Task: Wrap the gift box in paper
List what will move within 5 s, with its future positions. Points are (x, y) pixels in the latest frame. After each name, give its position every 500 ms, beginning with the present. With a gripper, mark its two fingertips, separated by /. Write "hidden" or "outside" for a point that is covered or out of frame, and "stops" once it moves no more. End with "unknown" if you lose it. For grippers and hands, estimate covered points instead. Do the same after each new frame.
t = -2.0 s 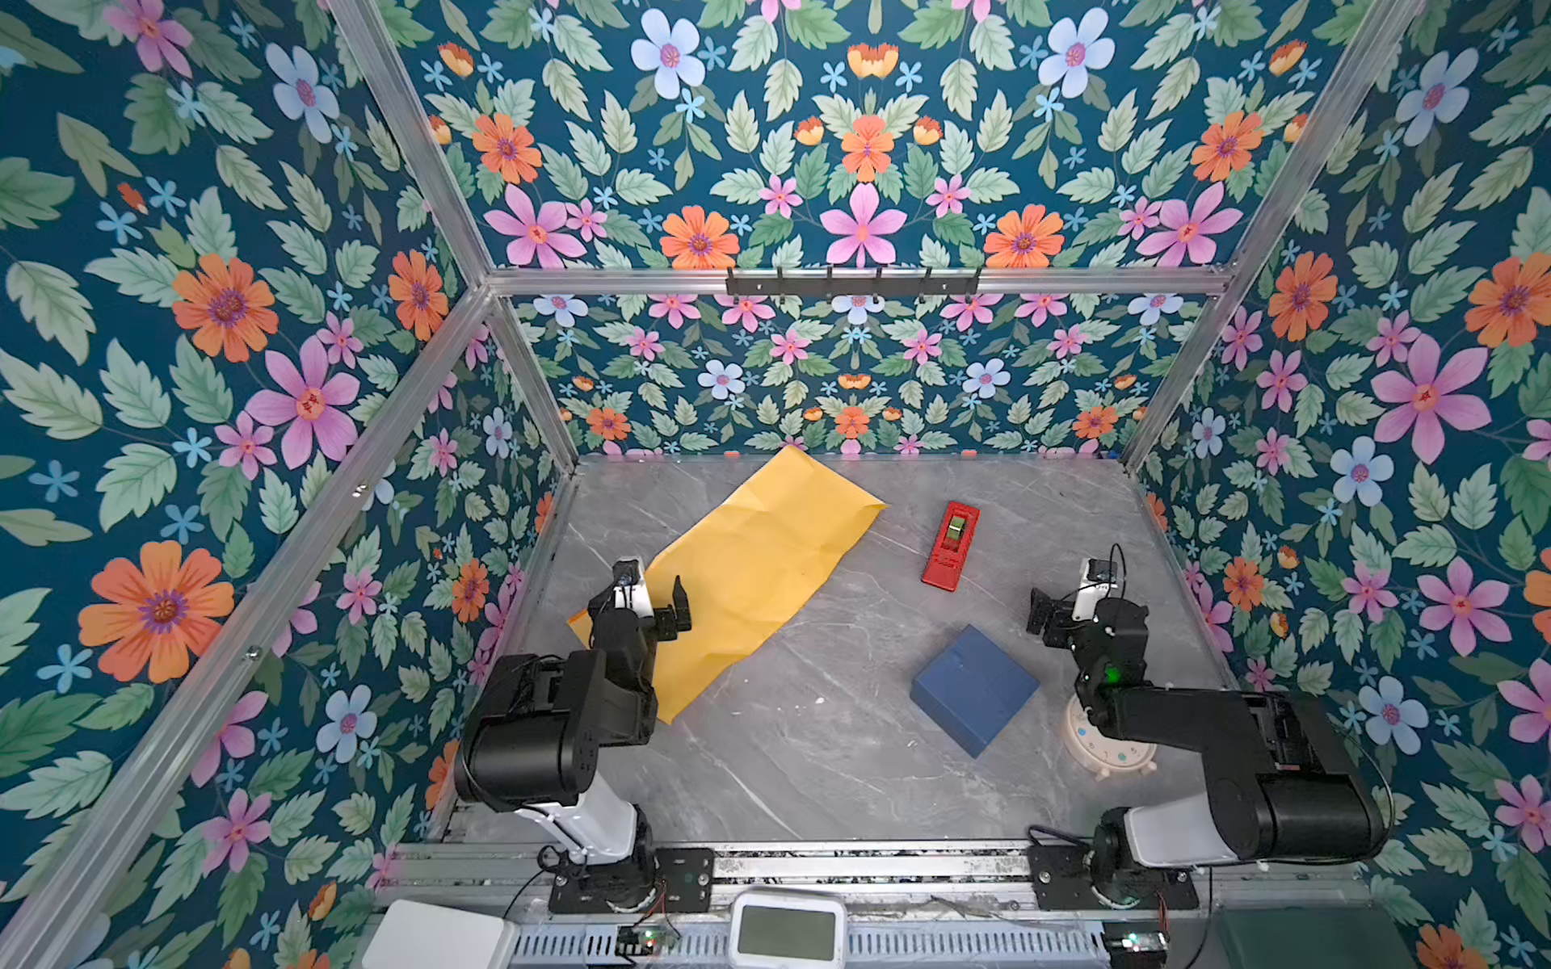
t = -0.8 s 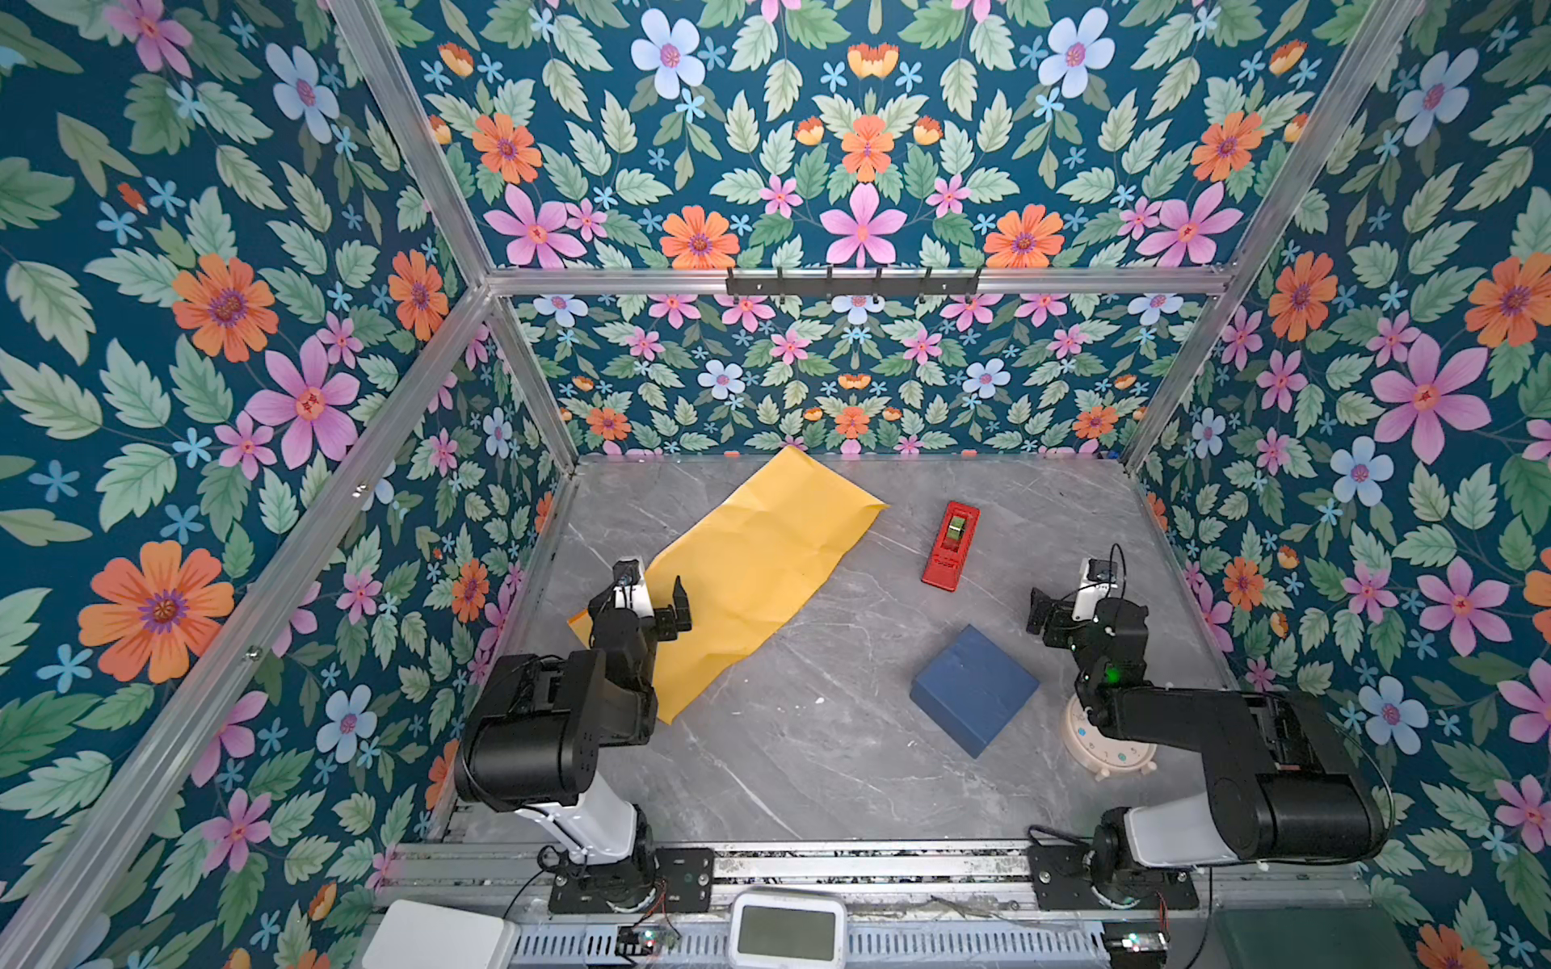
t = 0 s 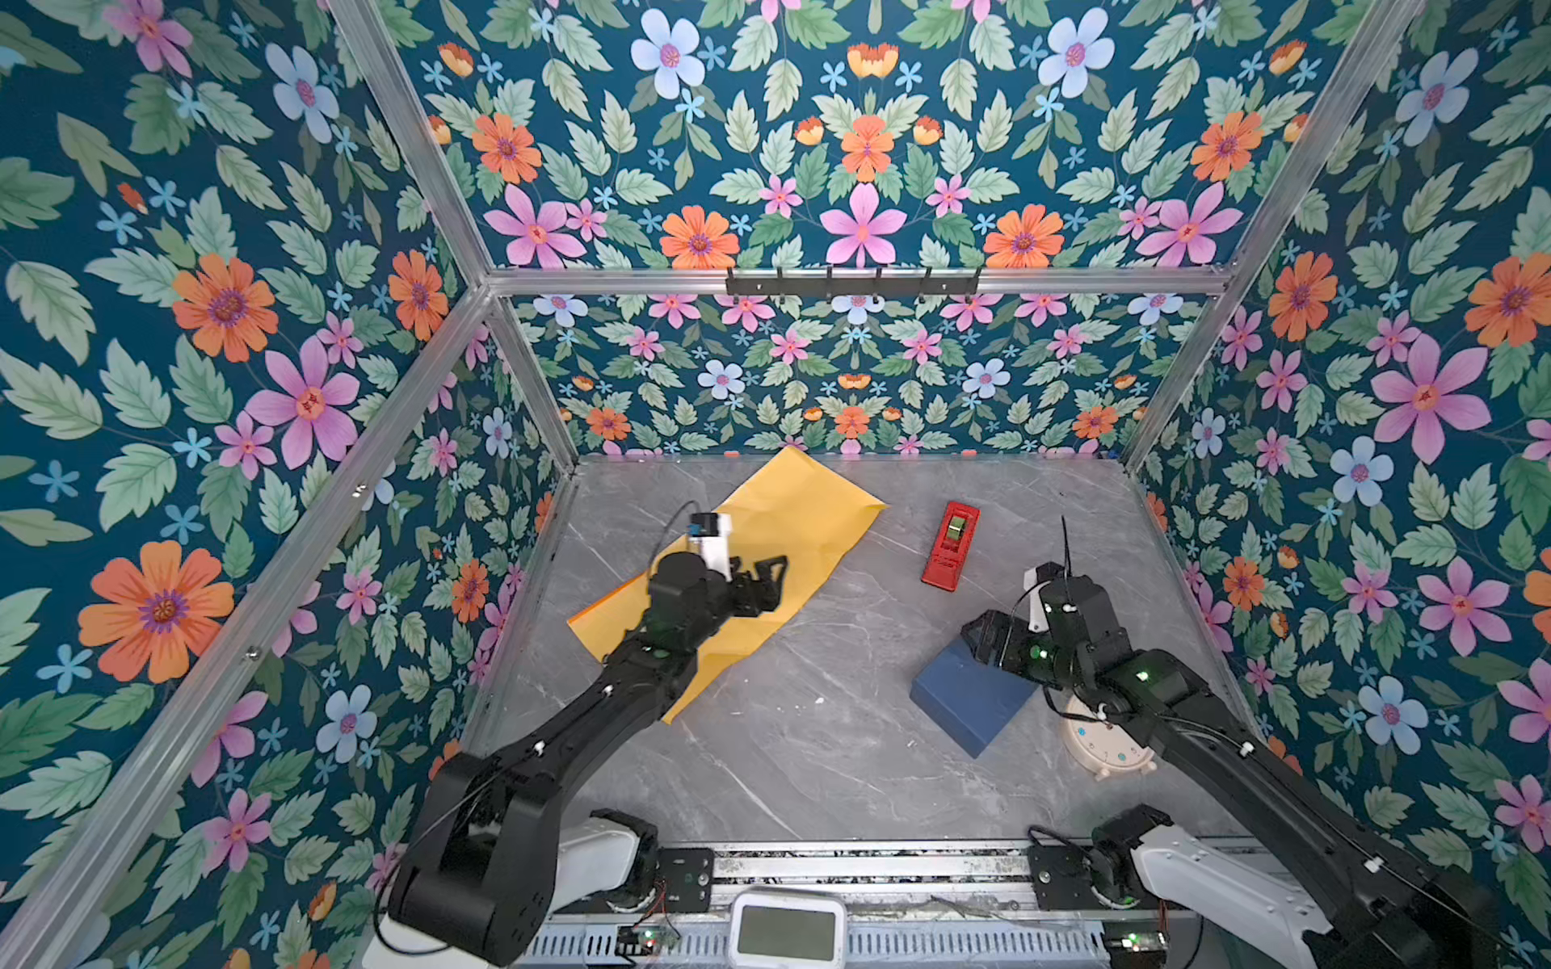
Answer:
blue gift box: (974, 690) (973, 685) (969, 661) (1004, 615) (1015, 603) stops
yellow wrapping paper: (727, 577) (727, 577) (727, 577) (727, 577) (727, 577) (726, 577) (723, 578) (720, 579) (788, 664) (819, 700) (800, 673)
robot's left gripper: (738, 559)/(783, 558) (905, 642)/(947, 651) (926, 649)/(963, 649) (966, 604)/(1005, 602) (885, 574)/(932, 576) (814, 539)/(856, 557) (827, 545)/(847, 556) (836, 563)/(837, 563) (892, 700)/(892, 701) (925, 745)/(925, 746) (894, 734)/(894, 744)
robot's right gripper: (964, 630)/(1010, 647) (979, 718)/(1027, 747) (977, 643)/(1009, 675) (1021, 589)/(1048, 621) (1054, 541)/(1094, 575) (1037, 551)/(1079, 581) (1038, 554)/(1079, 584) (1036, 548)/(1077, 577) (1041, 539)/(1083, 569) (1037, 552)/(1080, 582) (1033, 565)/(1076, 595)

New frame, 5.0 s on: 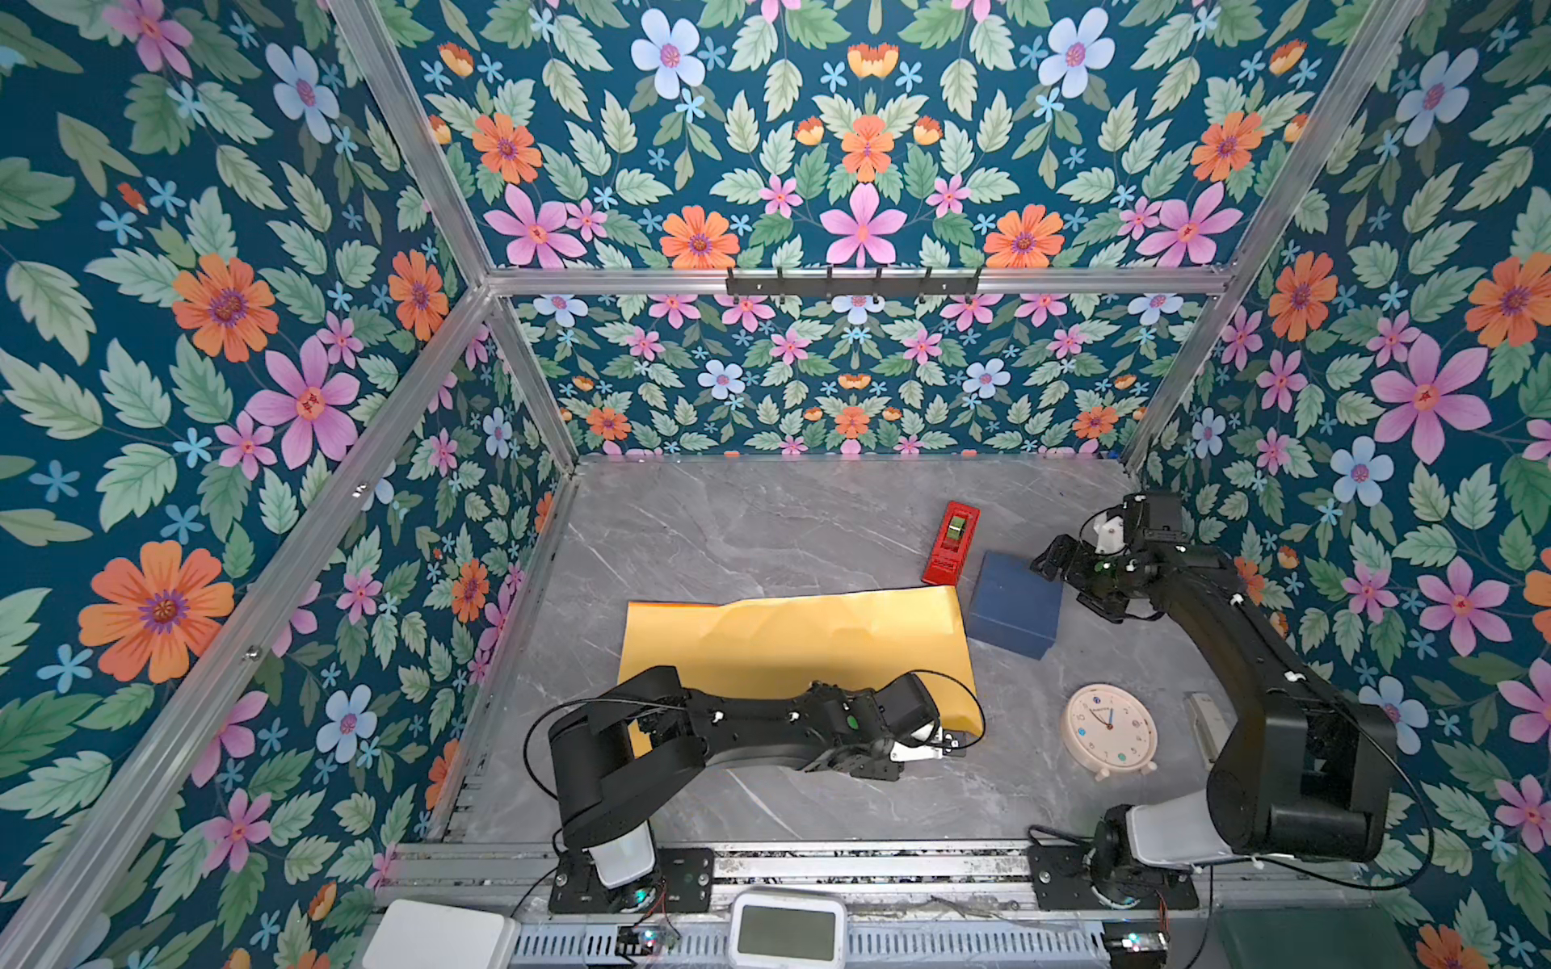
blue gift box: (1015, 603) (1015, 603) (1015, 603) (1022, 605) (1030, 610) (1019, 618) (977, 630) (904, 642) (855, 645) stops
yellow wrapping paper: (800, 673) (800, 673) (800, 673) (800, 673) (800, 673) (800, 673) (790, 675) (766, 679) (739, 688) stops
robot's left gripper: (894, 734)/(894, 744) (915, 642)/(941, 685) (961, 591)/(995, 597) (989, 609)/(1022, 610) (989, 608)/(1022, 604) (994, 605)/(1023, 601) (946, 632)/(975, 630) (872, 669)/(902, 664) (808, 667)/(843, 660) (758, 649)/(797, 636) (741, 655)/(778, 640)
robot's right gripper: (1033, 565)/(1076, 595) (1037, 578)/(1080, 612) (1031, 583)/(1066, 617) (1045, 591)/(1076, 627) (1037, 607)/(1063, 640) (1031, 615)/(1050, 646) (979, 641)/(1005, 666) (910, 648)/(943, 664) (849, 629)/(885, 644) (889, 699)/(924, 712) (883, 698)/(901, 710)

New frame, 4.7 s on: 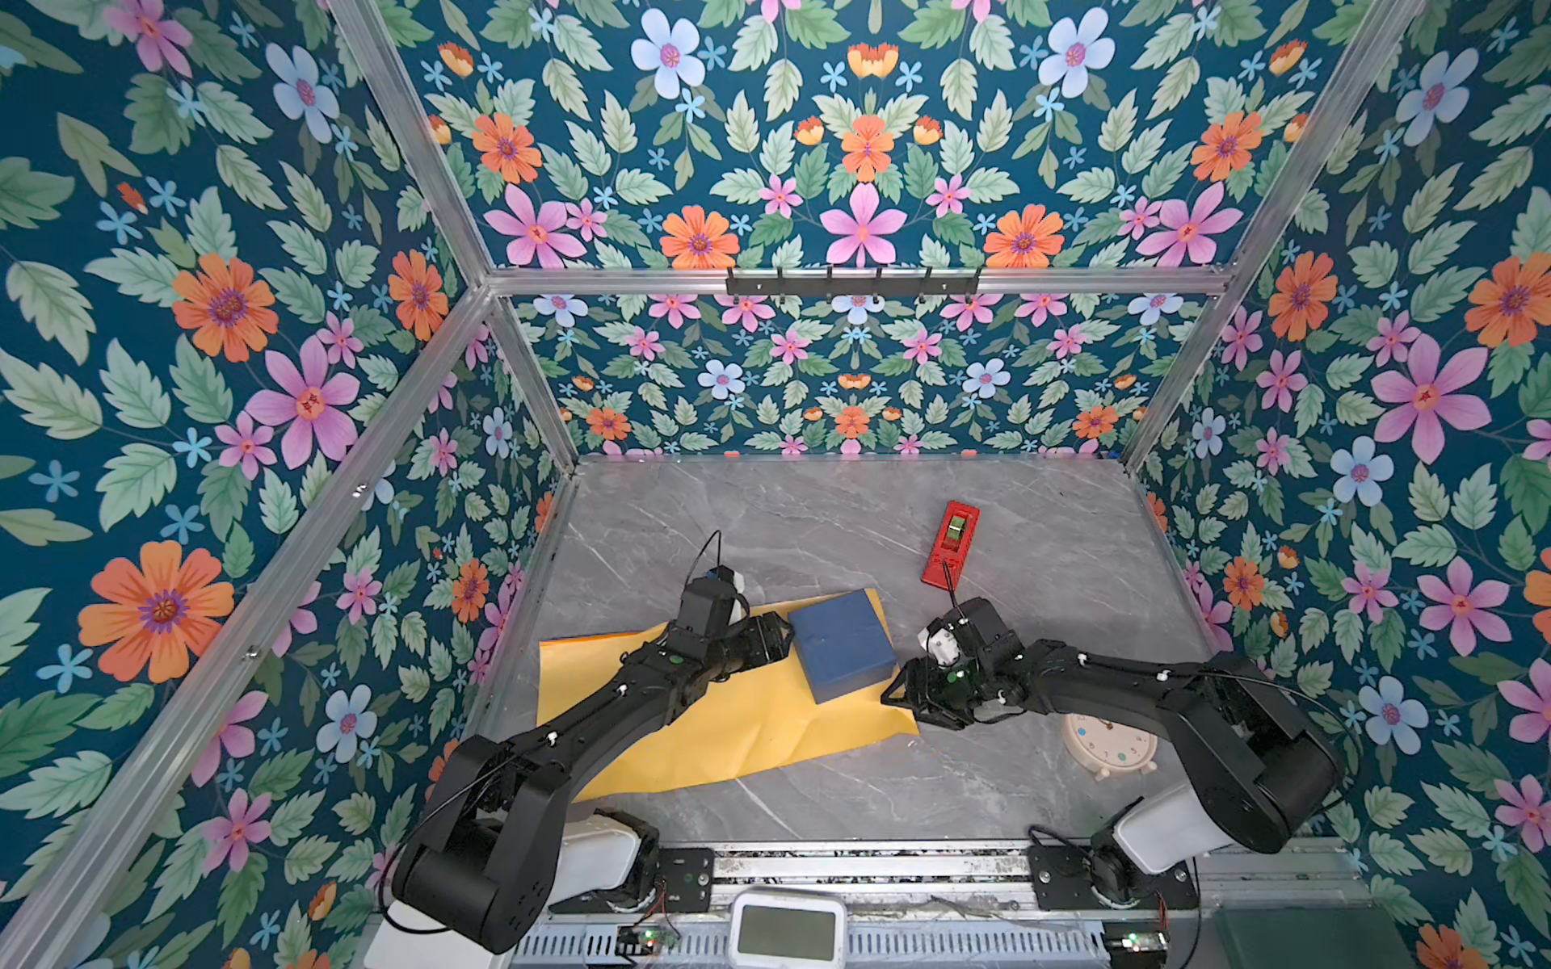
blue gift box: (841, 644) (855, 642) (870, 640) (935, 654) (938, 654) (935, 657) (928, 668) (939, 667) stops
yellow wrapping paper: (727, 693) (742, 684) (756, 676) (812, 673) (816, 675) (810, 679) (807, 712) (817, 709) (828, 707) (836, 703) (836, 690)
robot's left gripper: (752, 643)/(792, 630) (742, 656)/(779, 642) (778, 645)/(810, 635) (821, 607)/(861, 602) (931, 583)/(976, 601) (939, 599)/(984, 627) (917, 600)/(960, 633) (864, 609)/(912, 632) (809, 708)/(828, 708) (850, 644)/(866, 645) (780, 661)/(799, 658)
robot's right gripper: (883, 700)/(910, 715) (886, 698)/(896, 704) (914, 696)/(915, 696) (974, 714)/(975, 715) (983, 706)/(988, 710) (981, 712)/(981, 712) (981, 709)/(981, 709) (985, 687)/(989, 692) (979, 649)/(1004, 664) (979, 641)/(1012, 656) (968, 647)/(1004, 667)

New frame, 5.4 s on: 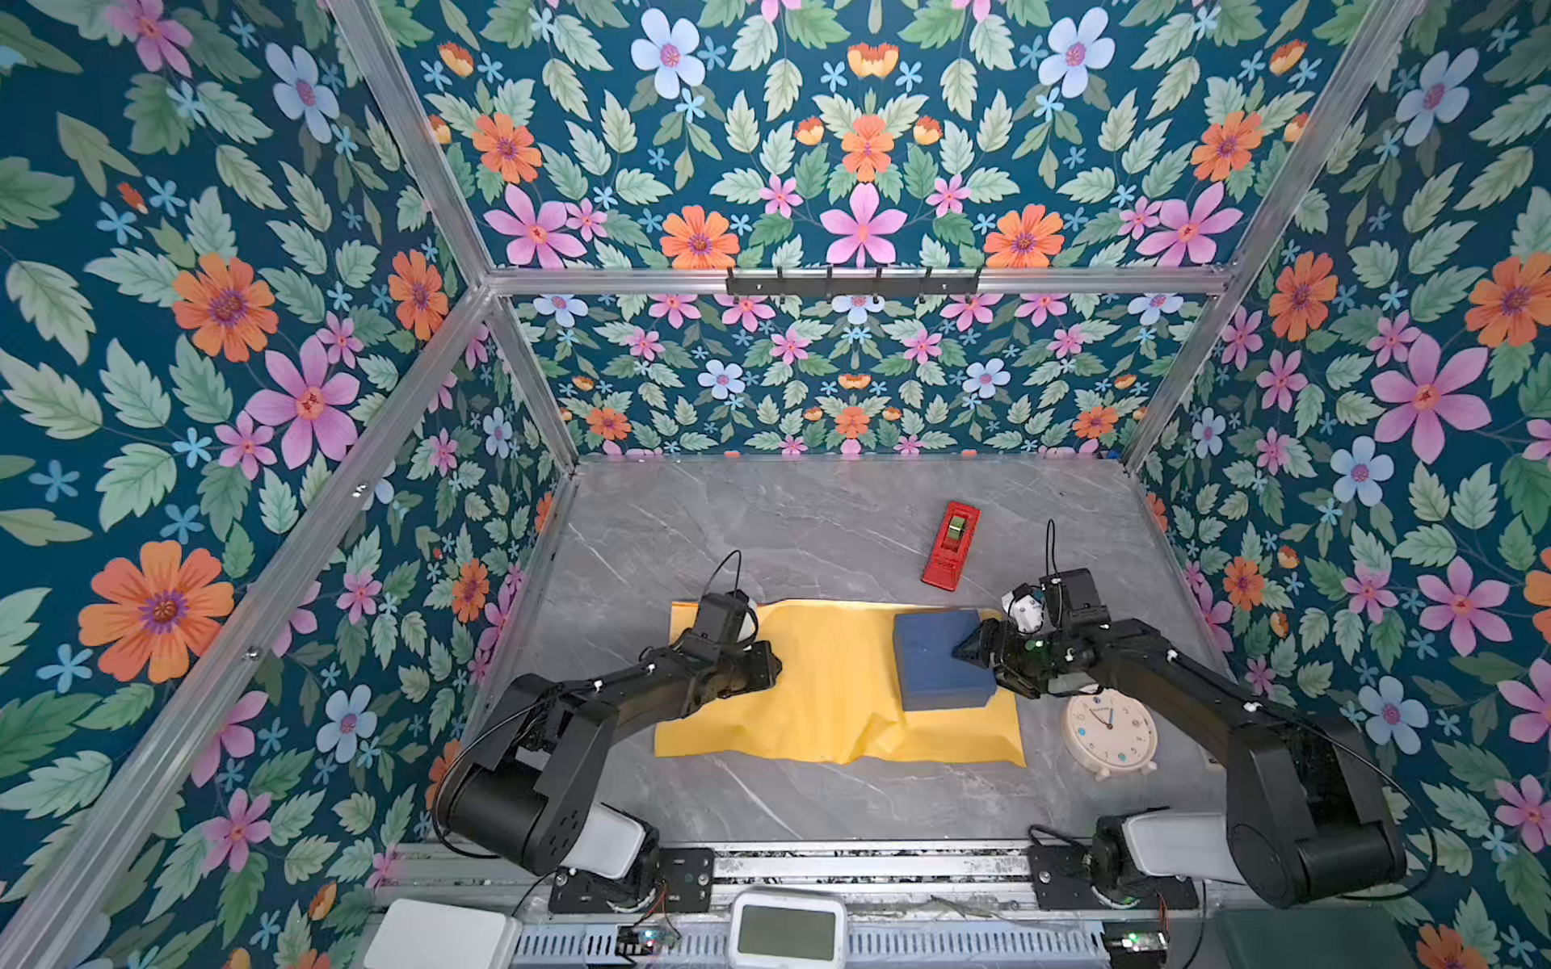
blue gift box: (943, 659) (931, 656) (911, 654) (879, 654) (848, 654) (826, 654) (820, 654) (817, 670) (811, 681) (805, 690) (801, 692)
yellow wrapping paper: (836, 681) (836, 679) (833, 678) (825, 678) (817, 678) (809, 678) (801, 678) (802, 692) (802, 700) stops
robot's left gripper: (769, 673)/(781, 671) (767, 671)/(781, 668) (766, 669)/(780, 667) (761, 669)/(778, 667) (748, 649)/(779, 646) (807, 582)/(856, 592) (861, 592)/(902, 621) (841, 615)/(875, 647) (845, 628)/(877, 658) (830, 634)/(863, 663) (830, 615)/(869, 647)
robot's right gripper: (953, 653)/(983, 675) (935, 645)/(963, 665) (911, 649)/(944, 664) (874, 646)/(902, 657) (847, 654)/(873, 660) (910, 671)/(930, 680) (926, 676)/(936, 682) stops

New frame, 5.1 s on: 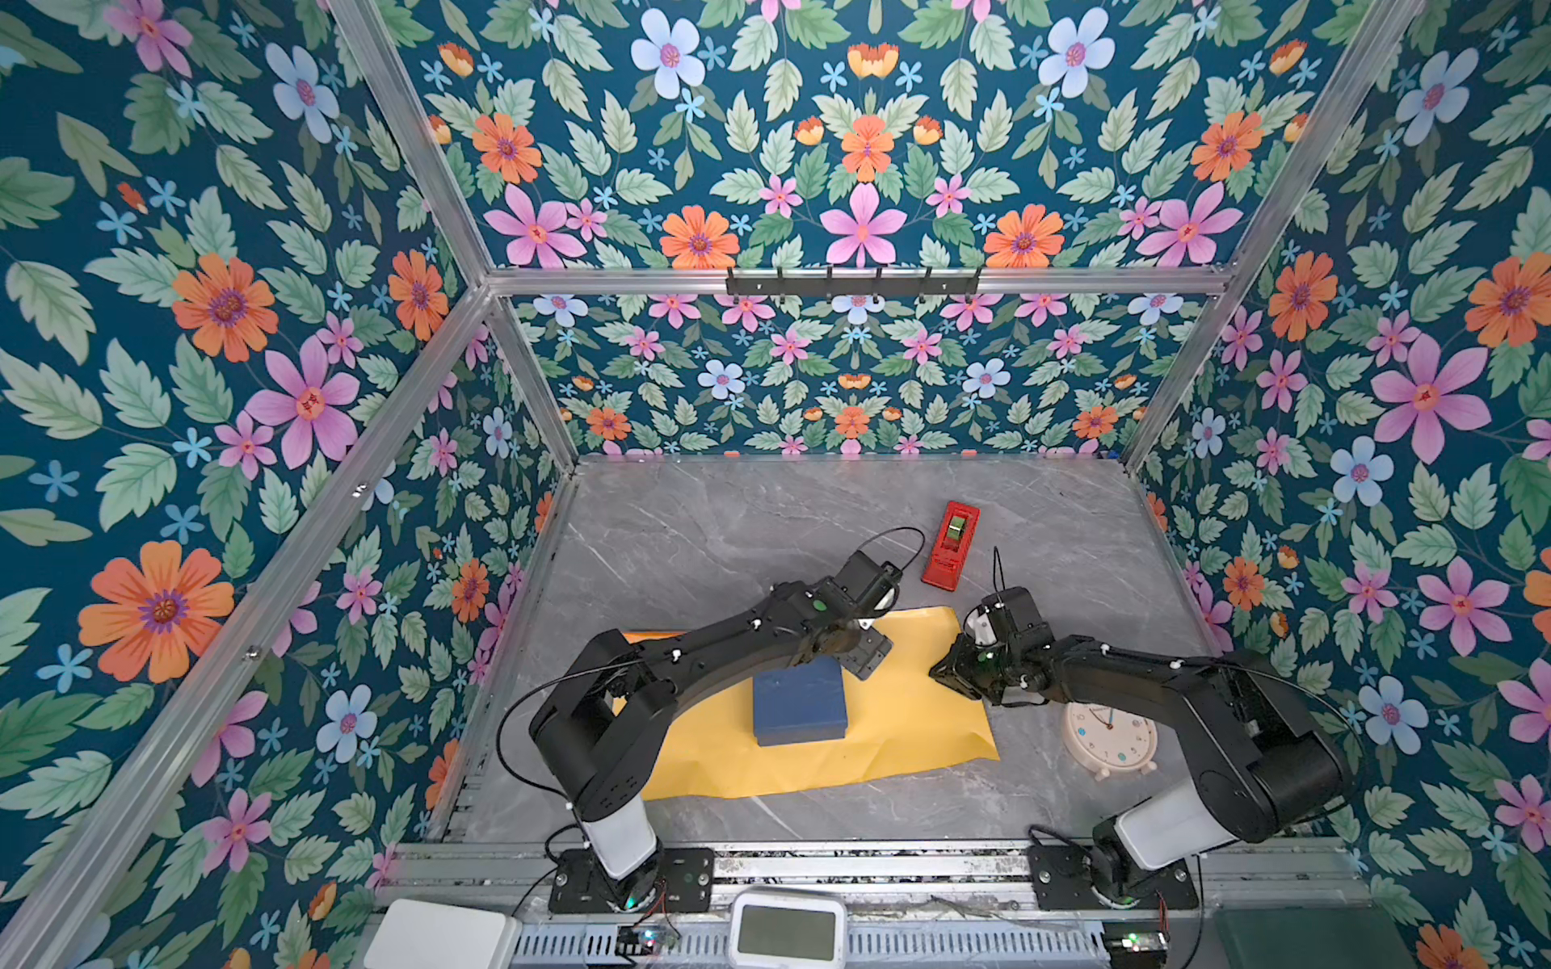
blue gift box: (800, 693) (795, 695) (795, 695) (793, 694) (792, 693) (792, 693) (792, 691) (792, 690) (804, 683) (819, 673) (822, 666)
yellow wrapping paper: (802, 705) (802, 705) (800, 707) (798, 707) (797, 707) (797, 707) (797, 706) (797, 705) (808, 696) (822, 683) (824, 678)
robot's left gripper: (838, 620)/(877, 654) (833, 638)/(866, 679) (833, 622)/(869, 664) (813, 661)/(845, 722) (790, 685)/(801, 753) (779, 681)/(786, 748) (776, 675)/(783, 739) (772, 675)/(779, 739) (774, 672)/(782, 735) (784, 658)/(794, 717) (785, 652)/(798, 712)

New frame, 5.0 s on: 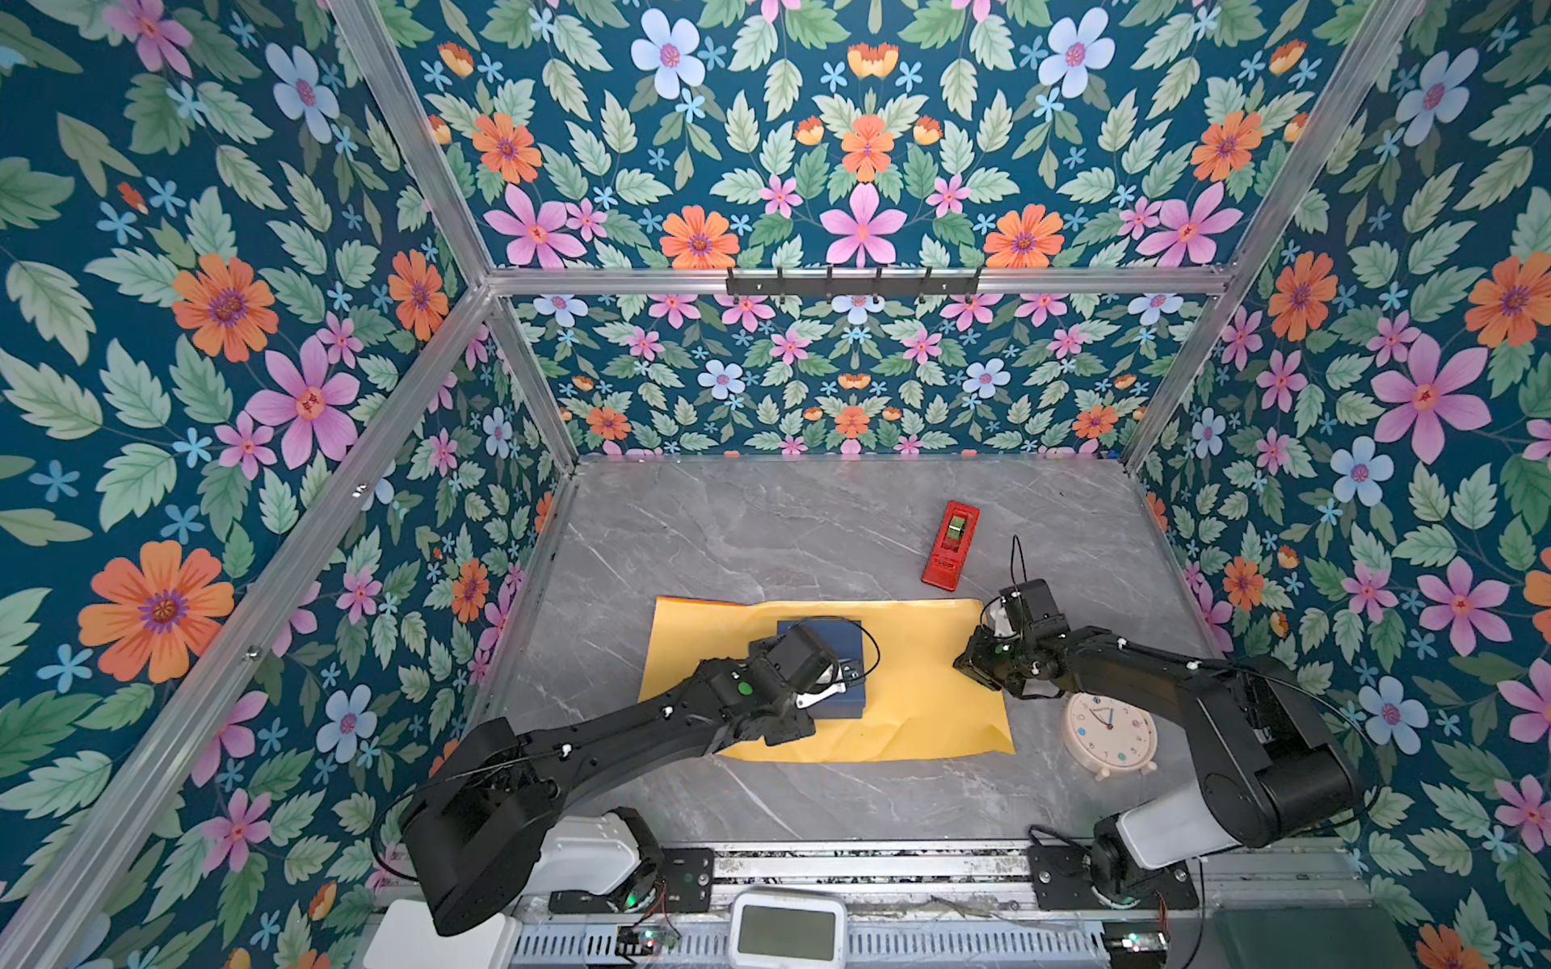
robot's left gripper: (785, 652)/(798, 712) (793, 647)/(813, 712) (812, 634)/(831, 698) (826, 610)/(862, 668) (816, 586)/(867, 613) (837, 616)/(881, 614) (753, 642)/(796, 625) (787, 650)/(824, 630) (793, 646)/(830, 627) (795, 635)/(831, 616) (800, 604)/(839, 589)
robot's right gripper: (955, 664)/(960, 668) (967, 652)/(992, 667) (980, 697)/(1015, 714) (979, 728)/(999, 742) (984, 703)/(985, 704) (924, 680)/(924, 680) (929, 681)/(930, 681) (937, 684)/(938, 684) (940, 684)/(941, 684) (941, 685)/(943, 685) (912, 670)/(913, 670)

